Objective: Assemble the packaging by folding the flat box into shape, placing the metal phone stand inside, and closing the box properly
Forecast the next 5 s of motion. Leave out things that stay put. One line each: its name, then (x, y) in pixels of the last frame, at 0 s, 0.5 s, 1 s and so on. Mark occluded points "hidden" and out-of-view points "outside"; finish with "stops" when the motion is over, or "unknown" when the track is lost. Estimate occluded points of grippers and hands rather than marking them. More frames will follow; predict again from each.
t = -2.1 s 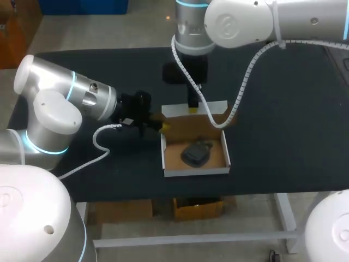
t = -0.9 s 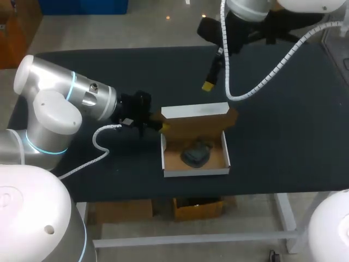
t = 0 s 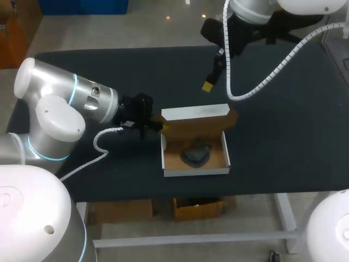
white cardboard box: (196, 141) (196, 145) (197, 152) stops
robot's left gripper: (166, 125) (166, 129) (167, 134) (168, 138) (168, 138) stops
robot's right gripper: (213, 80) (217, 83) (221, 89) (221, 90) (221, 91) (225, 98) (227, 99) (228, 100) (225, 105) (230, 118) (232, 127)

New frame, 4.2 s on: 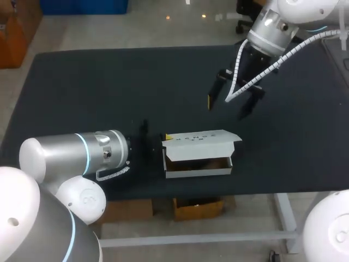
robot's left gripper: (168, 140) (168, 140) (168, 140) (168, 140) (168, 141) (165, 142) (165, 142) (167, 140) (158, 147) (142, 150) (130, 137)
robot's right gripper: (228, 113) (231, 123) (233, 130) (231, 135) (232, 137) (232, 137) stops

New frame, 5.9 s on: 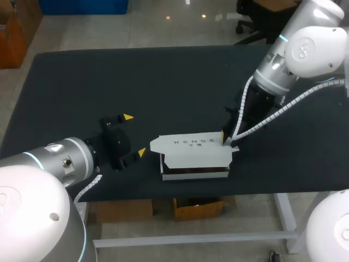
robot's left gripper: (134, 134) (140, 124) (136, 114) (143, 113) (149, 115) (158, 114) (161, 121) (162, 120) (161, 126) (164, 140) (163, 143)

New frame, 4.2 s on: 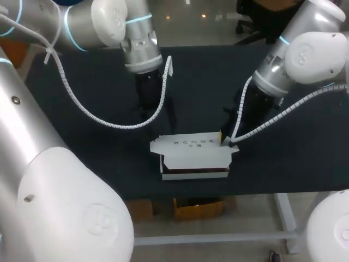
robot's left gripper: (162, 132) (165, 142) (162, 145) (162, 146) (163, 149) stops
robot's right gripper: (229, 142) (229, 143) (229, 143) (229, 144) (229, 145) (230, 147) (230, 148) stops

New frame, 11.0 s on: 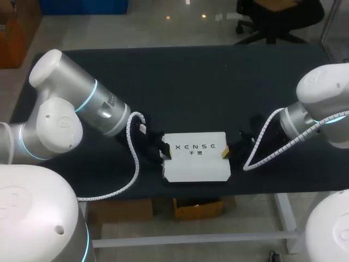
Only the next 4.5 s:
robot's right gripper: (230, 158) (230, 158) (229, 158) (229, 158) (230, 157) (229, 155) (229, 155) (230, 155) (229, 153) (228, 151)

